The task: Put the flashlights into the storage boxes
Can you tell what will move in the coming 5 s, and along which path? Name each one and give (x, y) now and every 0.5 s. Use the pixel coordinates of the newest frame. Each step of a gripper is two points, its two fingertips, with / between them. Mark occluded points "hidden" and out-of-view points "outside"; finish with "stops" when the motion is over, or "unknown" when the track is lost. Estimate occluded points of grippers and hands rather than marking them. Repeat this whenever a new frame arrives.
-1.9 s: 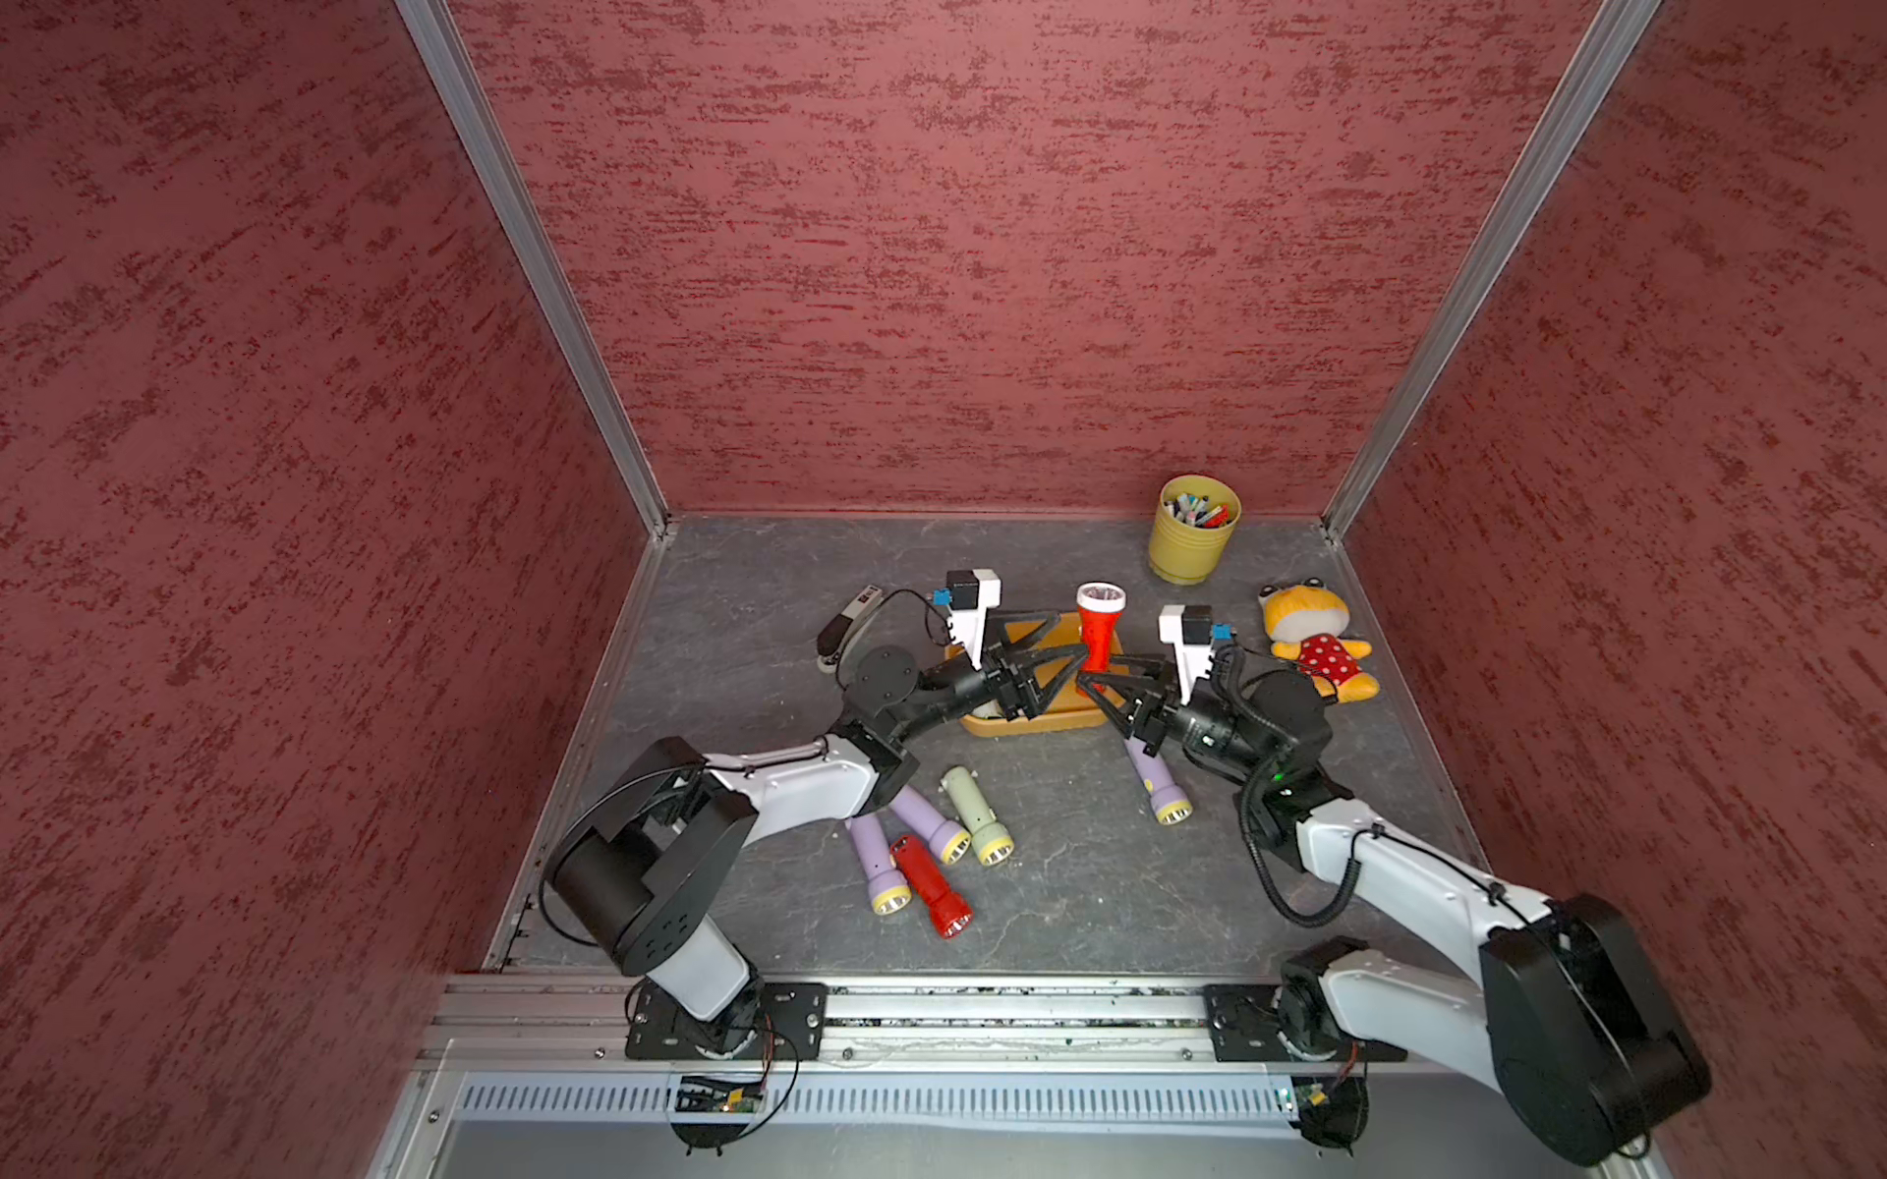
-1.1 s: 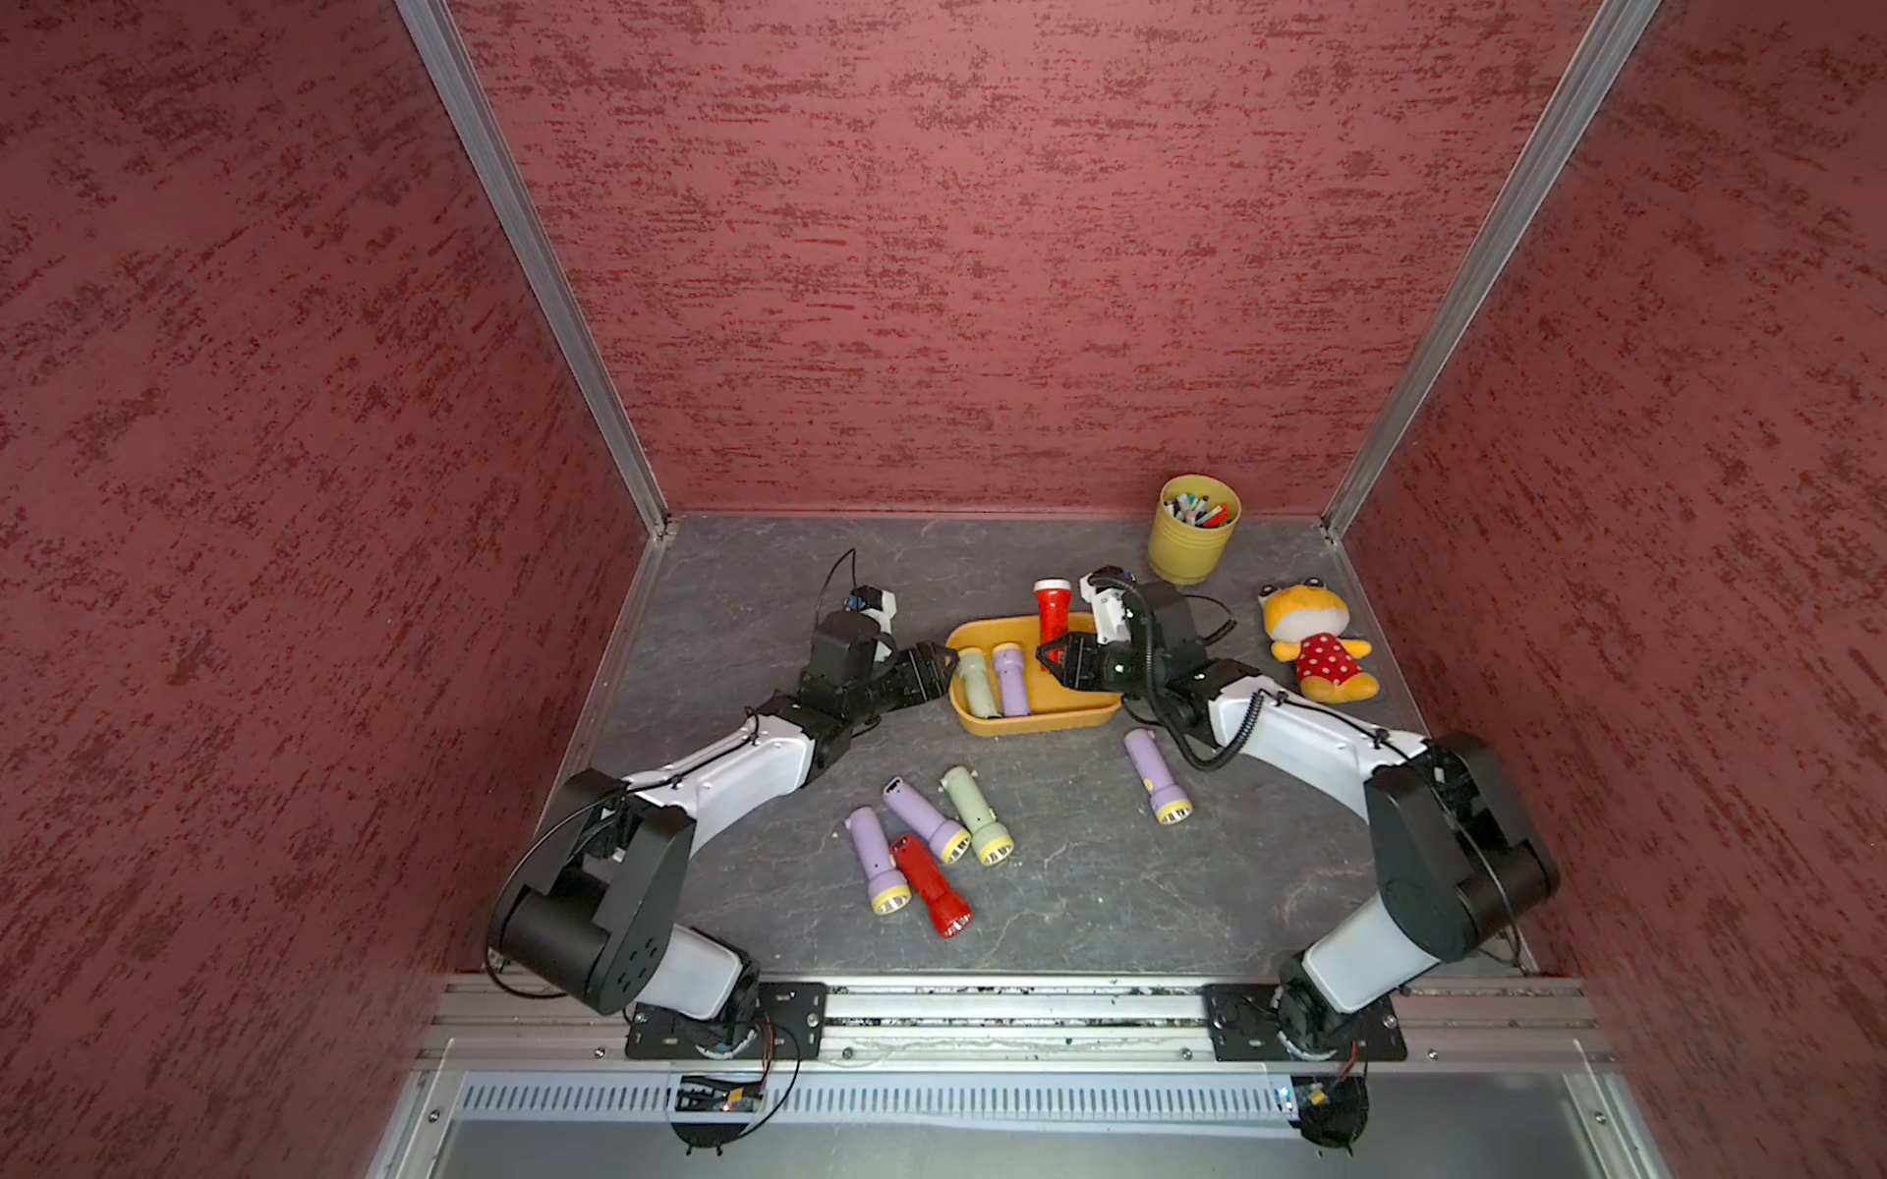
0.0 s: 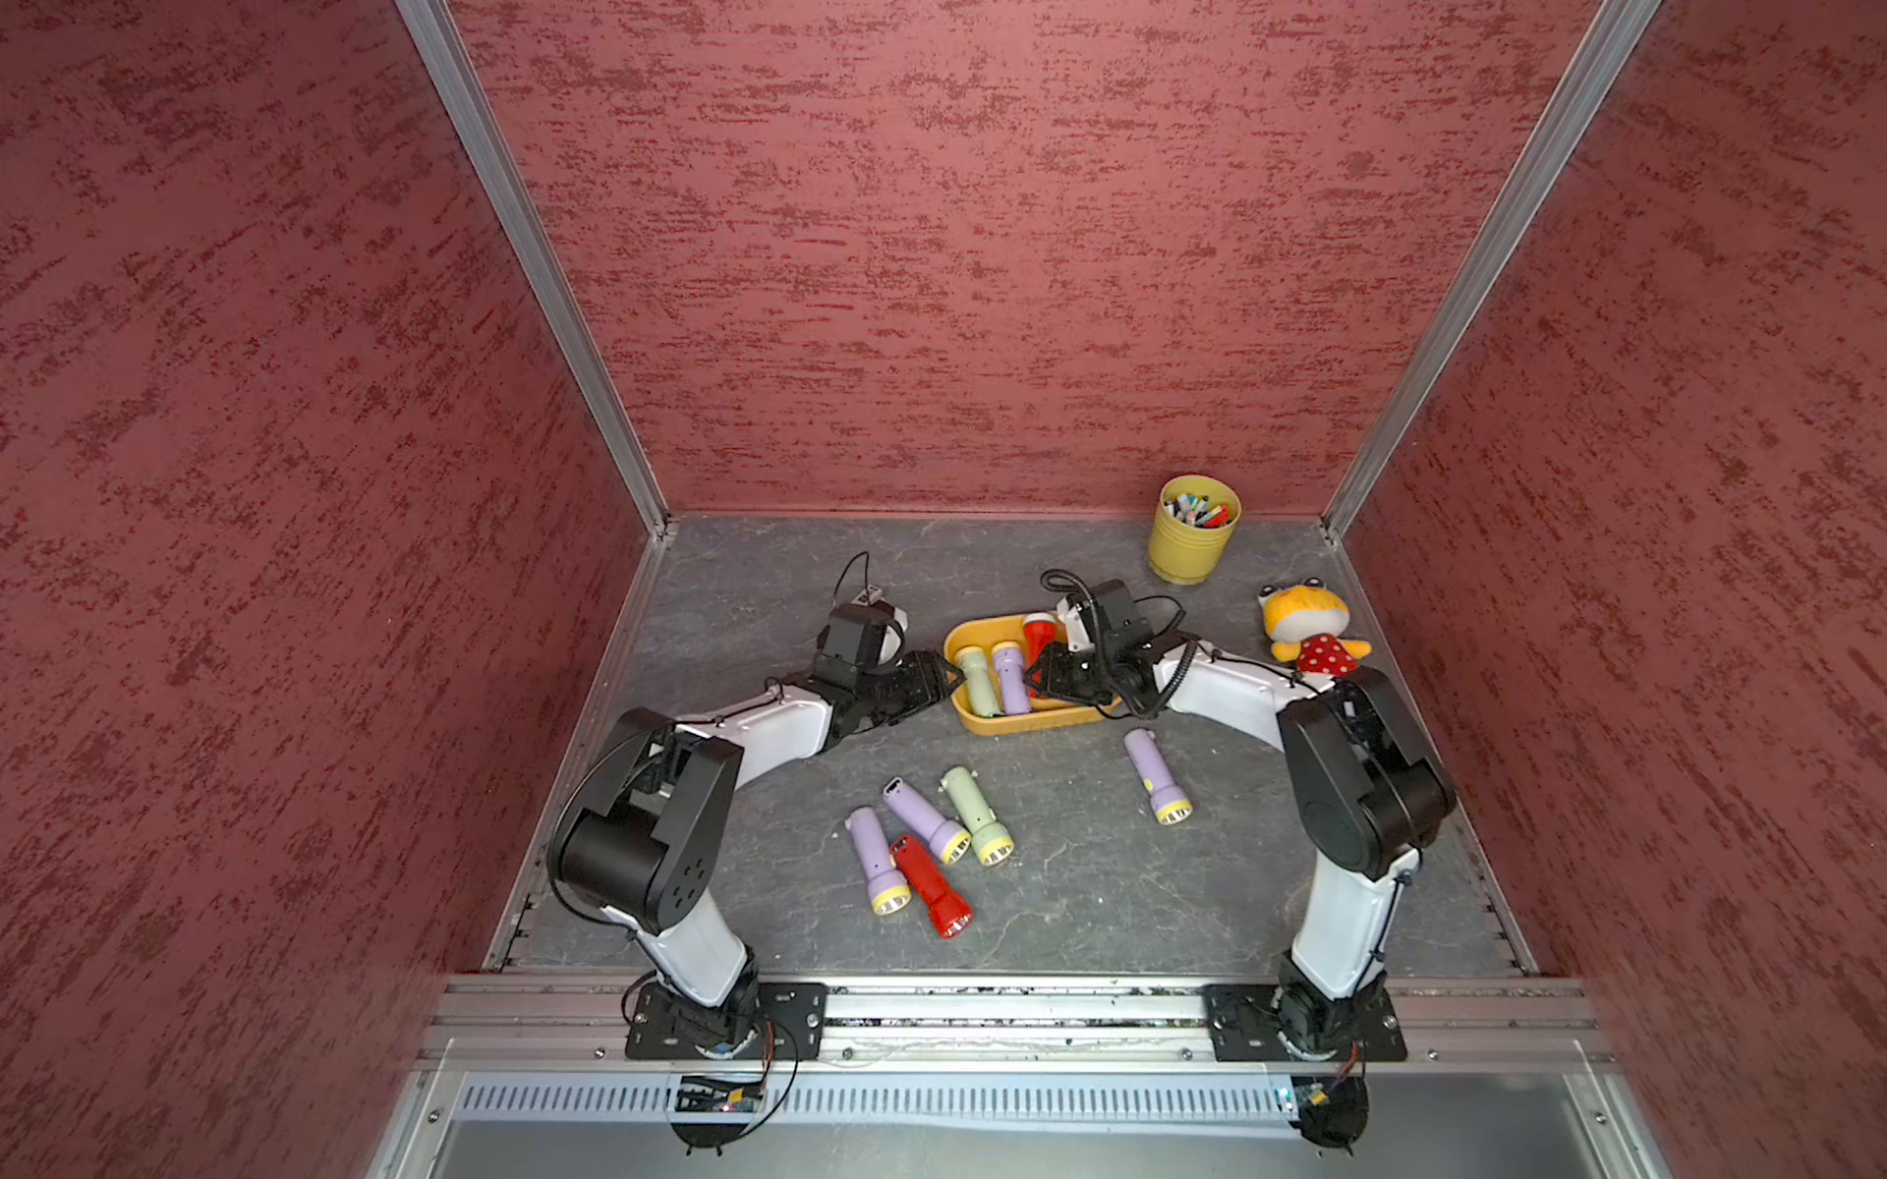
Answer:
robot's left gripper: (930, 692)/(962, 676) (933, 686)/(964, 671) (931, 690)/(963, 674) (932, 690)/(962, 675) (936, 680)/(966, 666) (944, 683)/(973, 668) (941, 678)/(972, 664) (917, 651)/(955, 644) (922, 649)/(962, 648) (928, 652)/(968, 652) (943, 656)/(982, 659)
robot's right gripper: (1028, 677)/(1048, 682) (1029, 686)/(1051, 690) (1026, 679)/(1053, 685) (1031, 663)/(1055, 670) (1037, 671)/(1061, 676) (1026, 675)/(1044, 679) (1025, 665)/(1052, 671) (1075, 636)/(1112, 641) (1138, 751)/(1183, 758) (1136, 766)/(1171, 771) (1138, 740)/(1162, 745)

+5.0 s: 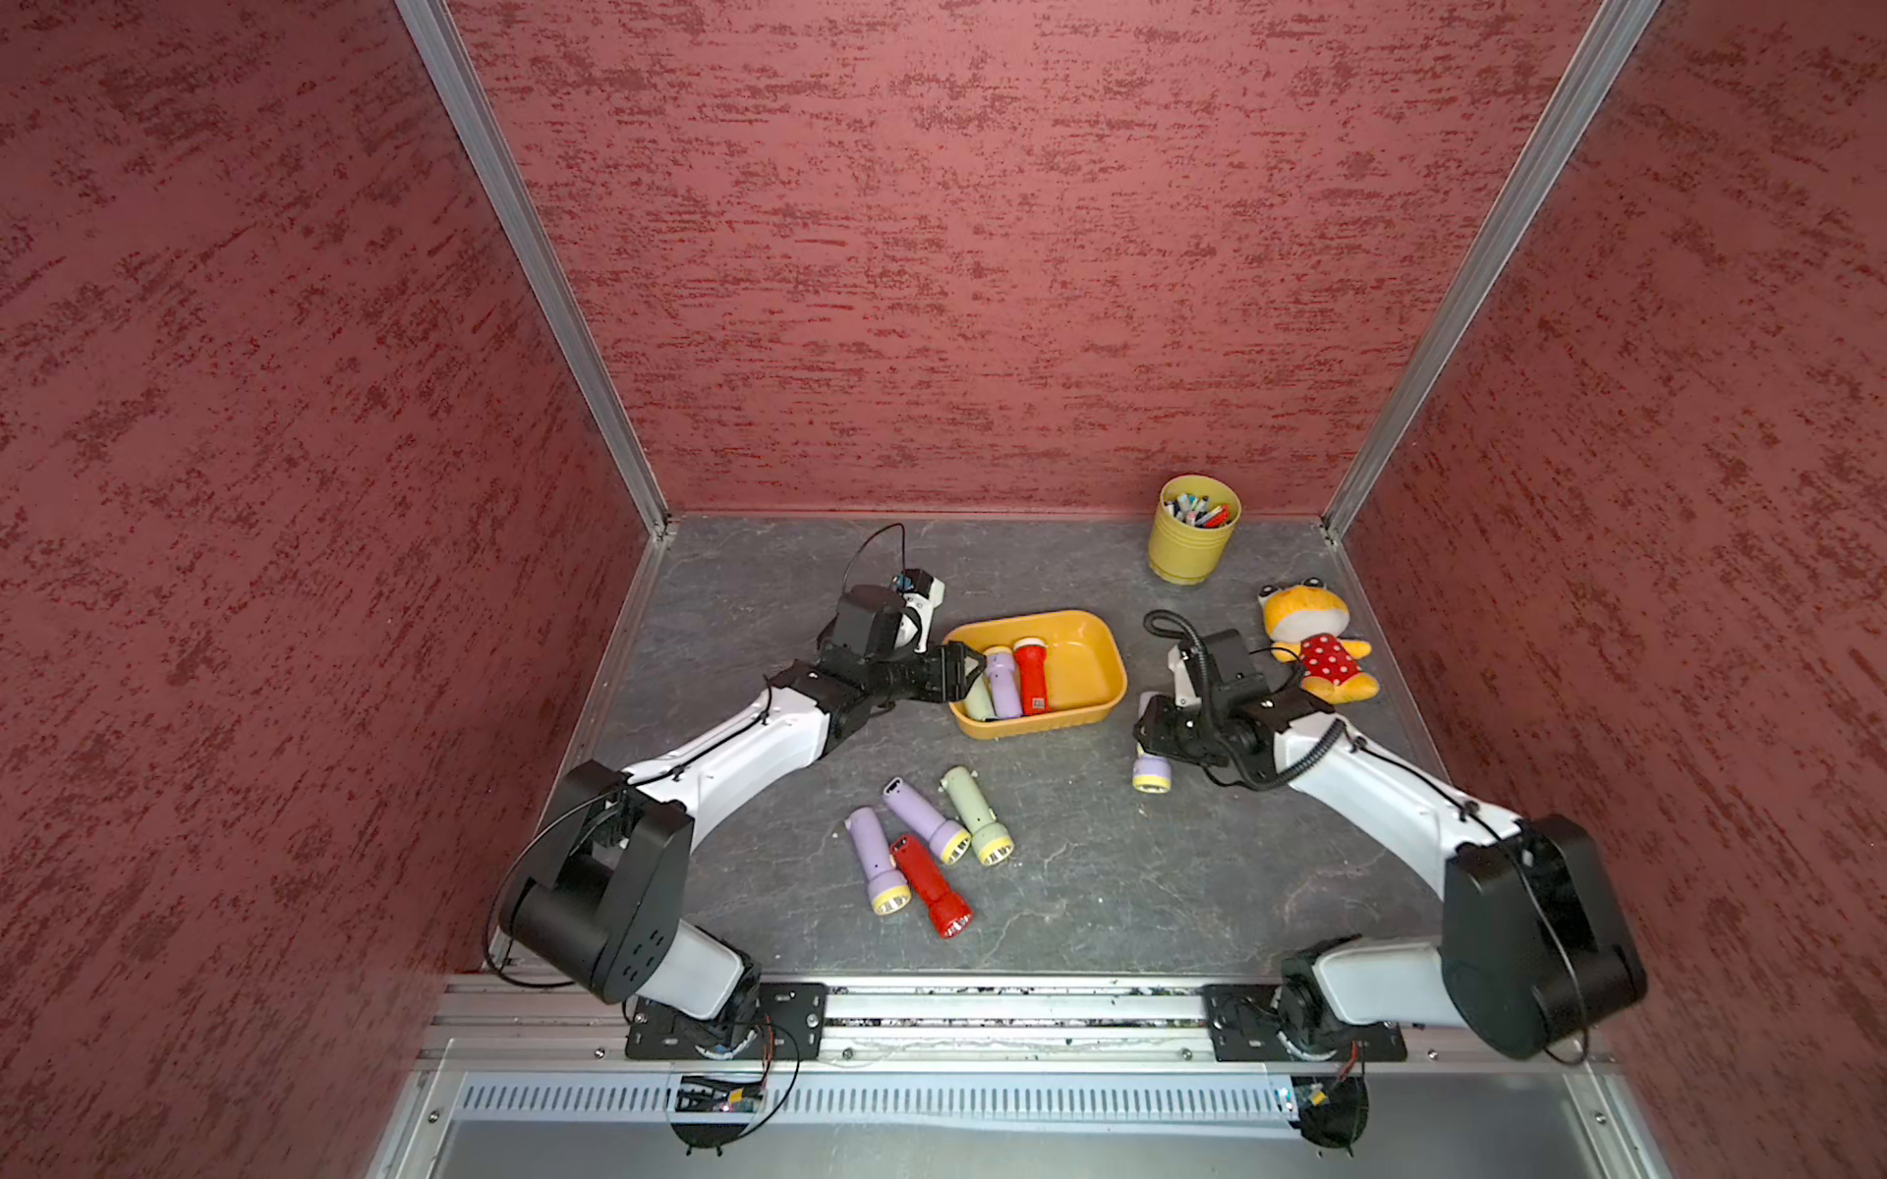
purple flashlight: (1153, 746) (1094, 667) (1075, 647) (1068, 643) (1062, 650) (1056, 677) (1054, 696) (1051, 713) (1050, 722) (1050, 692) (1055, 655)
robot's left gripper: (947, 658)/(985, 662) (1032, 692)/(1067, 712) (1048, 685)/(1075, 698) (1051, 679)/(1074, 689) (1044, 683)/(1066, 693) (1016, 687)/(1038, 705) (1015, 722)/(1033, 741) (1021, 726)/(1038, 744) (1024, 720)/(1041, 738) (971, 686)/(1016, 709) (928, 663)/(985, 669)
robot's right gripper: (1136, 732)/(1160, 738) (1090, 638)/(1101, 646) (1064, 630)/(1073, 636) (1060, 629)/(1069, 634) (1056, 632)/(1068, 638) (1091, 624)/(1125, 611) (1074, 713)/(1095, 660) (1051, 747)/(1059, 694) (1050, 743)/(1054, 712) (1051, 718)/(1062, 691) (1043, 647)/(1065, 638)

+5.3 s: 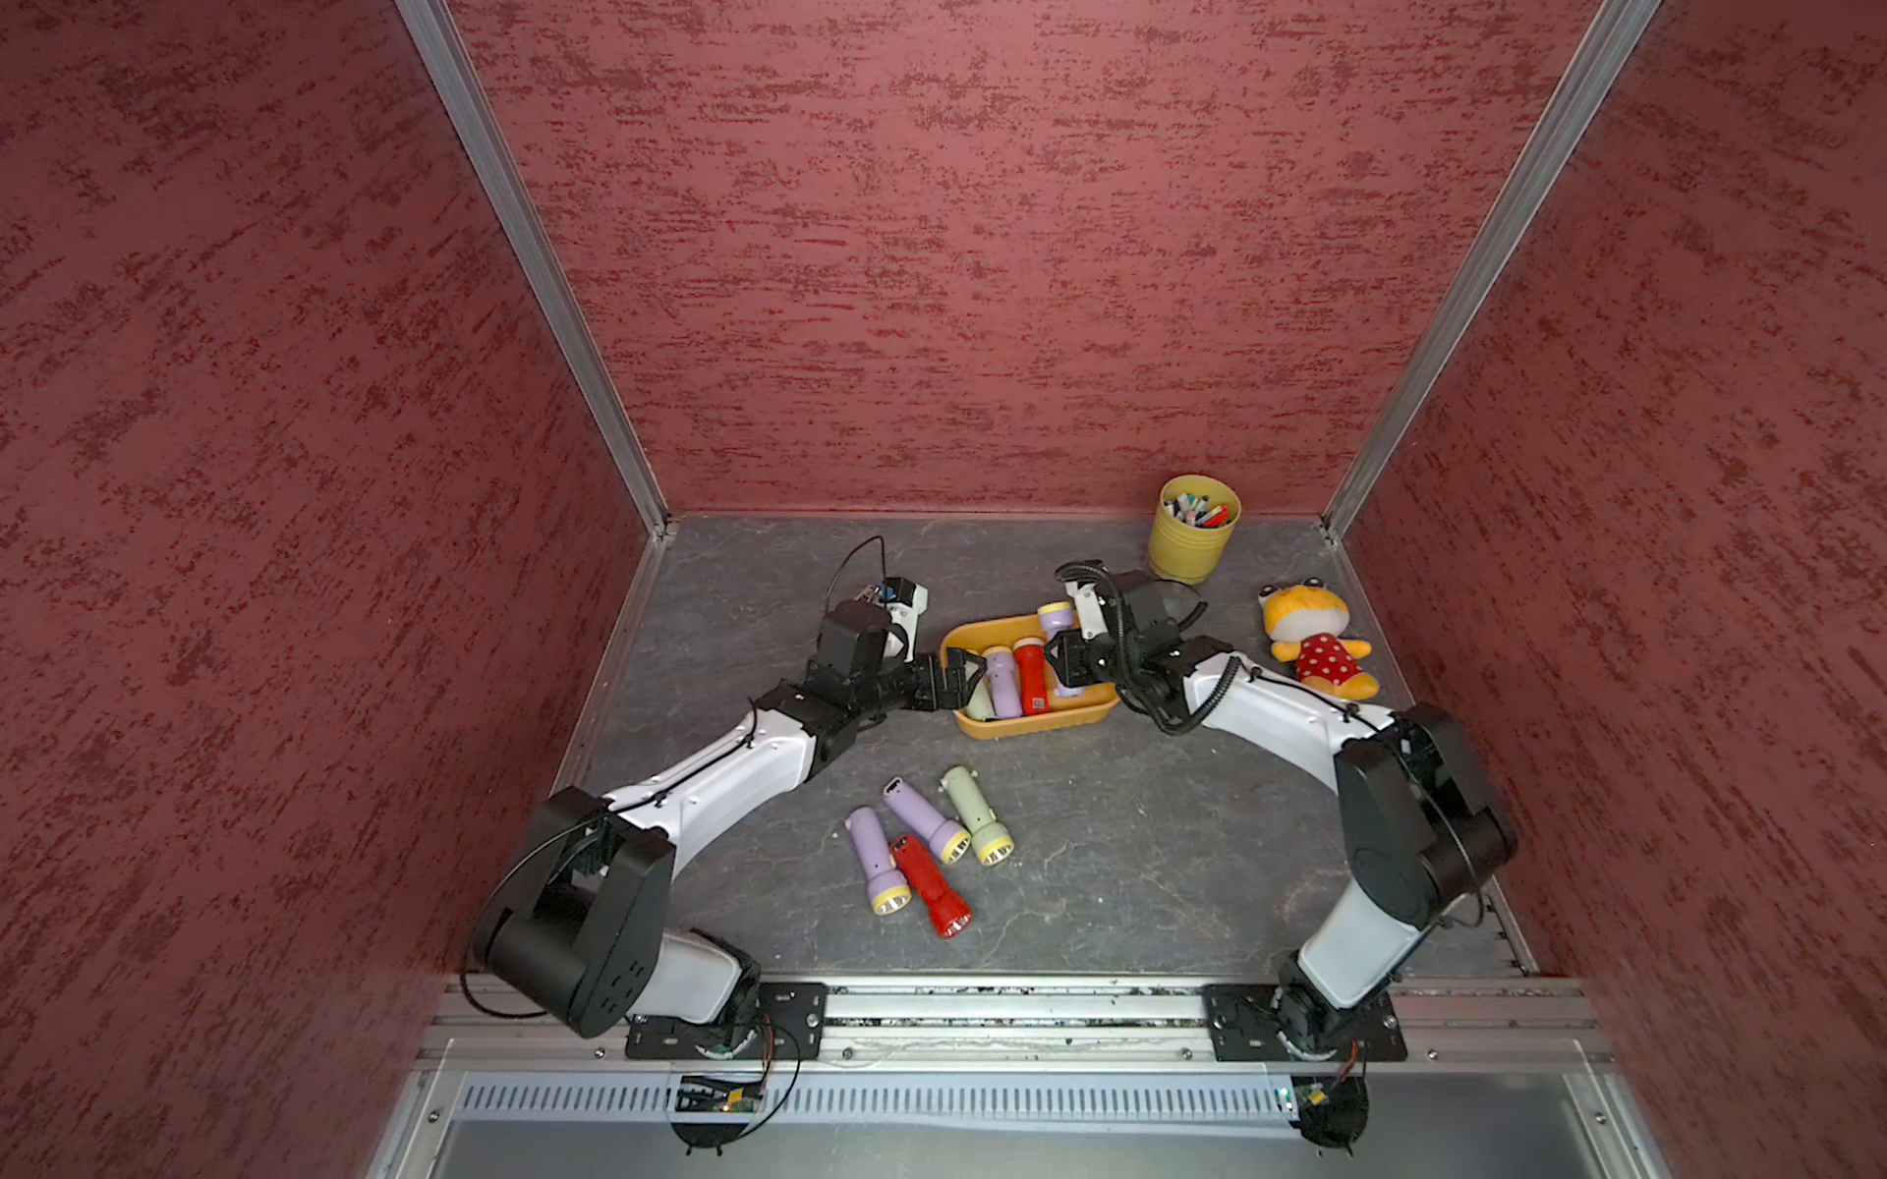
pale green flashlight: (976, 816) (976, 816) (976, 816) (976, 816) (976, 816) (976, 816) (976, 816) (979, 815) (988, 811) (1007, 766) (1026, 722)
robot's left gripper: (926, 662)/(983, 665) (926, 665)/(984, 667) (927, 666)/(984, 668) (926, 667)/(984, 669) (919, 661)/(978, 670) (928, 663)/(977, 708) (987, 702)/(989, 773) (985, 784)/(959, 826) (982, 785)/(963, 813) (988, 782)/(976, 808) (1002, 721)/(1013, 747)
robot's right gripper: (1048, 649)/(1071, 647) (1060, 662)/(1082, 664) (1052, 663)/(1074, 665) (1049, 671)/(1076, 673) (1054, 630)/(1089, 632) (1043, 676)/(1077, 671) (1079, 689)/(1112, 682) (1093, 702)/(1127, 692) (1092, 702)/(1126, 692) (1104, 697)/(1139, 688) (1109, 684)/(1141, 667)

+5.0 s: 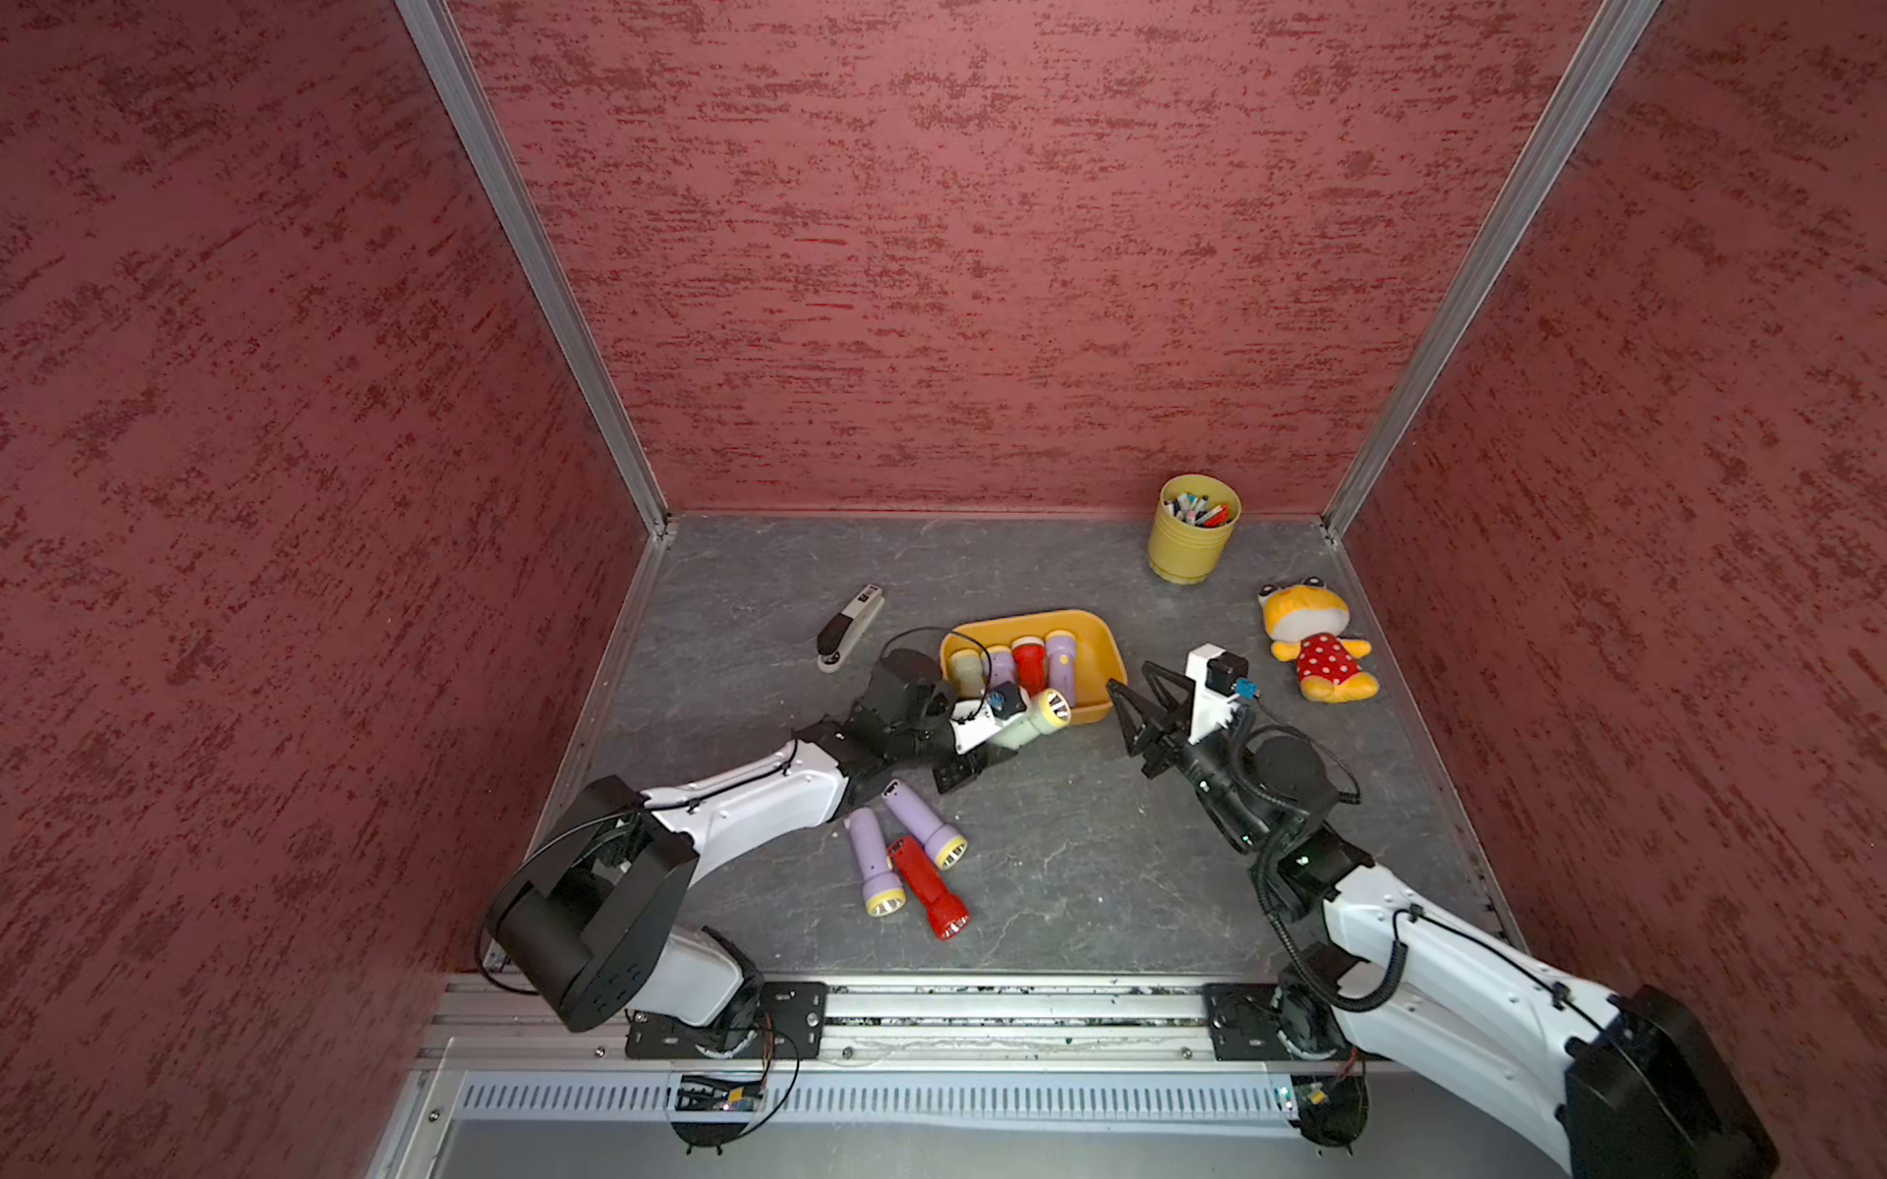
pale green flashlight: (1026, 725) (1020, 681) (1020, 678) (1020, 678) (1016, 667) (1003, 650) (987, 659) (979, 668) stops
robot's left gripper: (1003, 725)/(1013, 752) (1011, 690)/(1023, 714) (1016, 692)/(1026, 717) (1017, 697)/(1026, 722) (967, 660)/(1002, 700) (901, 664)/(945, 668) (879, 685)/(921, 674) stops
robot's right gripper: (1110, 682)/(1143, 667) (1049, 703)/(1071, 672) (1019, 700)/(1031, 669) (1008, 692)/(1015, 672) (1012, 642)/(1027, 629) (997, 626)/(1018, 623) (973, 656)/(993, 656) (966, 664)/(985, 665) (961, 668)/(981, 671) stops

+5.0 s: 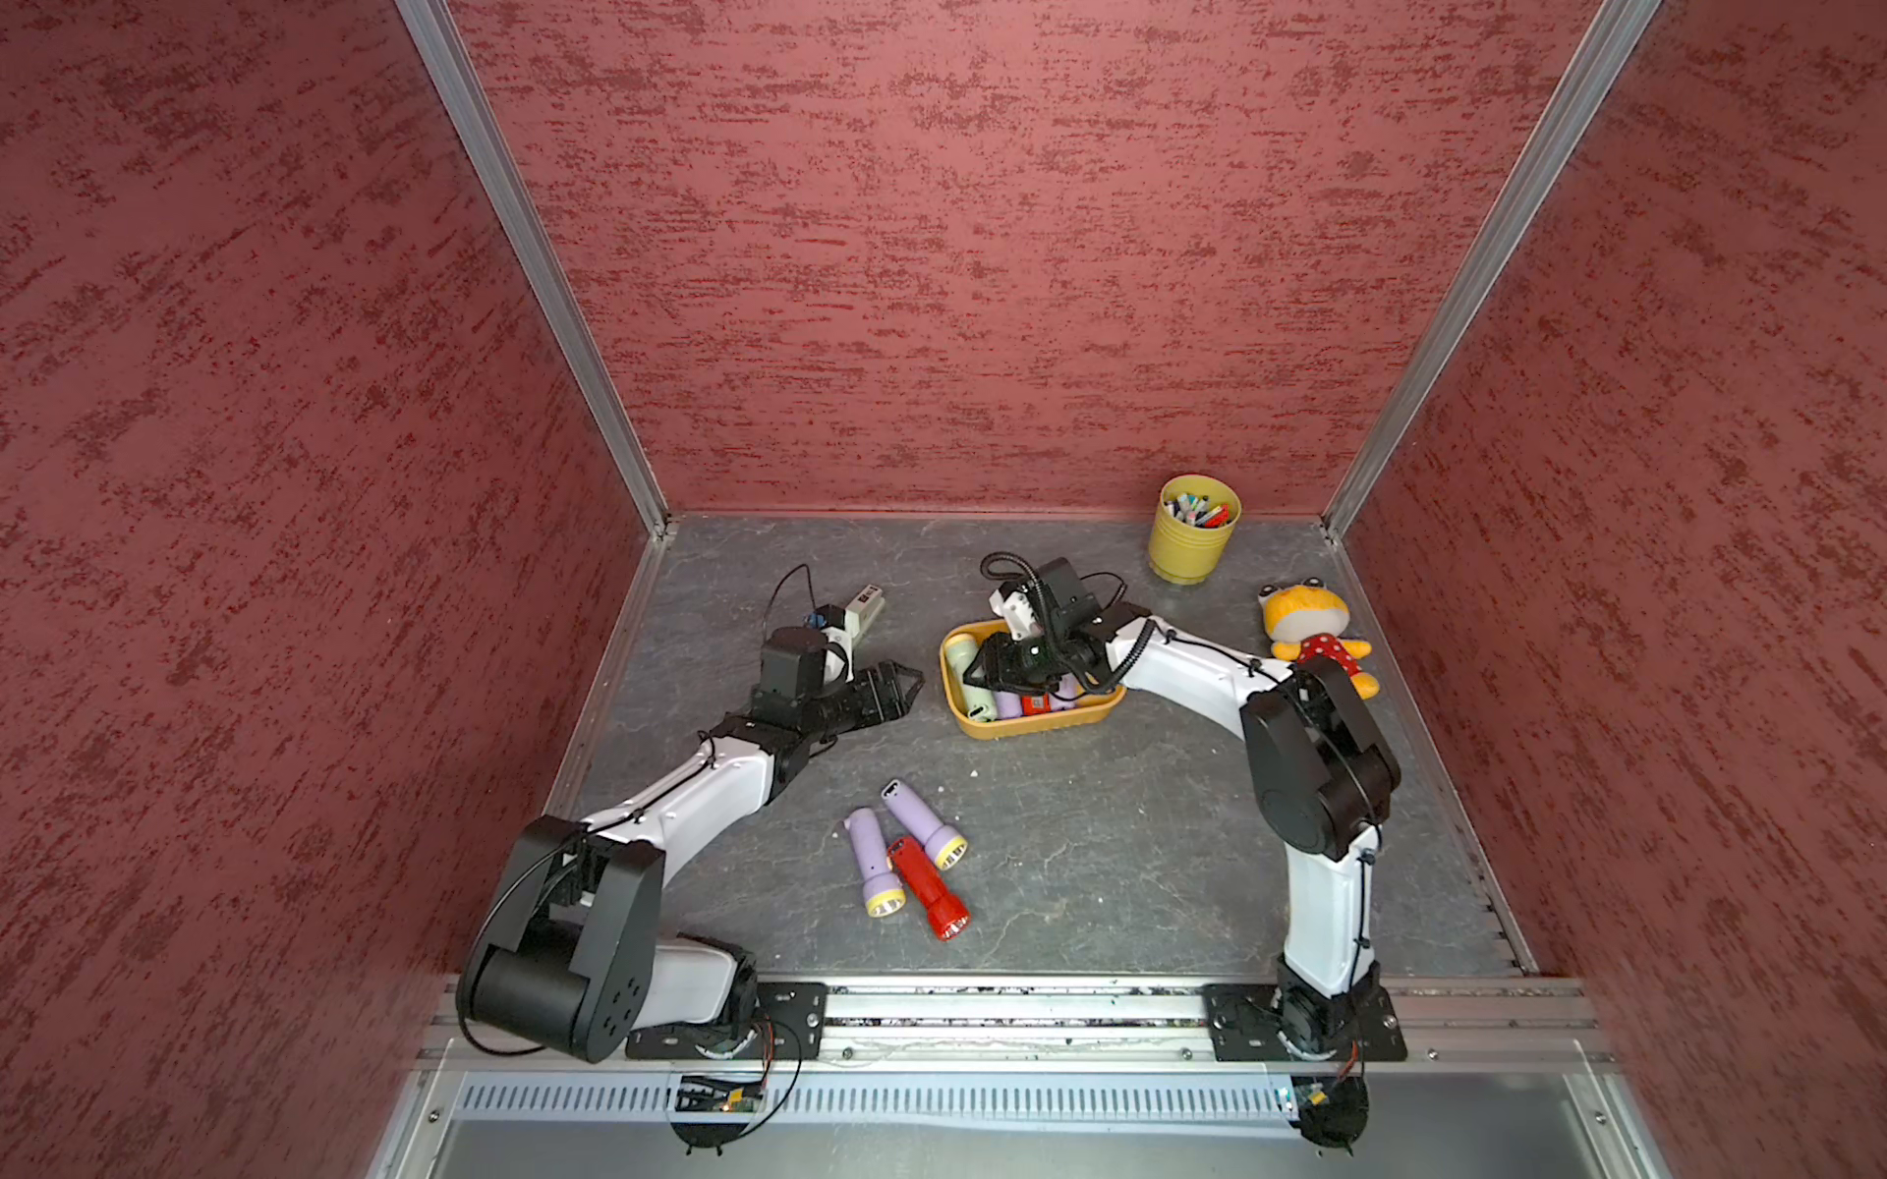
robot's left gripper: (879, 689)/(921, 678) (878, 688)/(920, 677) (878, 688)/(921, 677) (878, 688)/(921, 677) (878, 688)/(920, 677) (878, 689)/(920, 678) (878, 689)/(920, 678) (878, 688)/(920, 678) (877, 688)/(921, 681) (959, 689)/(981, 732) (958, 807)/(943, 854)
robot's right gripper: (968, 676)/(991, 680) (973, 682)/(993, 687) (979, 684)/(1003, 691) (994, 672)/(1020, 677) (985, 658)/(1014, 661) (996, 679)/(1018, 680) (998, 679)/(1024, 679) (994, 653)/(1014, 653) (993, 656)/(1022, 655) (1012, 653)/(1042, 649) (1042, 680)/(1072, 669)

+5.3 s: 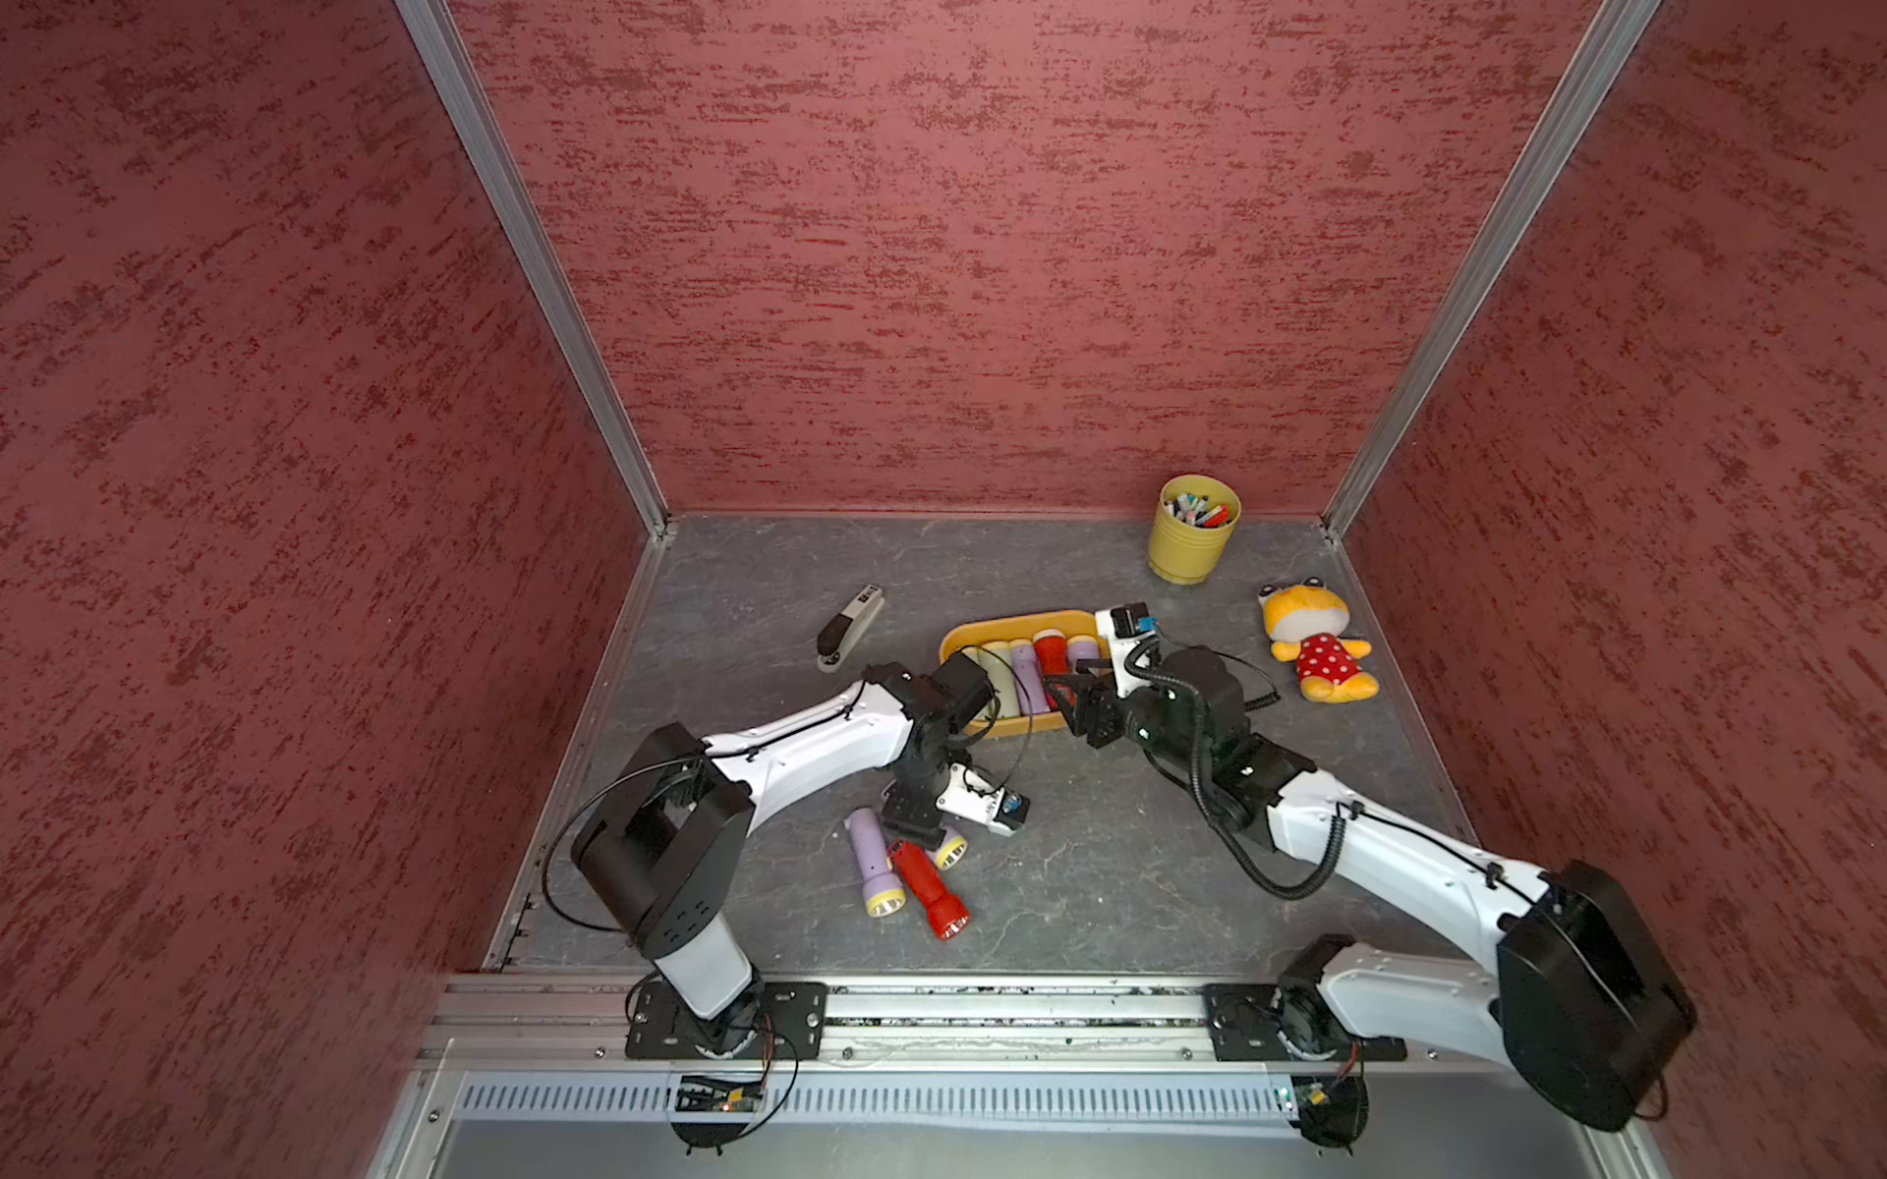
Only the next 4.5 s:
purple flashlight: (923, 825) (939, 811) (948, 798) (959, 796) (962, 794) (961, 792) (964, 788) (982, 778) (1029, 763) (1041, 787)
robot's left gripper: (951, 801)/(931, 849) (956, 797)/(937, 839) (966, 791)/(953, 824) (981, 766)/(978, 795) (985, 754)/(984, 803) (985, 775)/(981, 817) (985, 782)/(982, 815) (995, 757)/(998, 791) (1006, 694)/(1019, 718) (1004, 674)/(1025, 706)

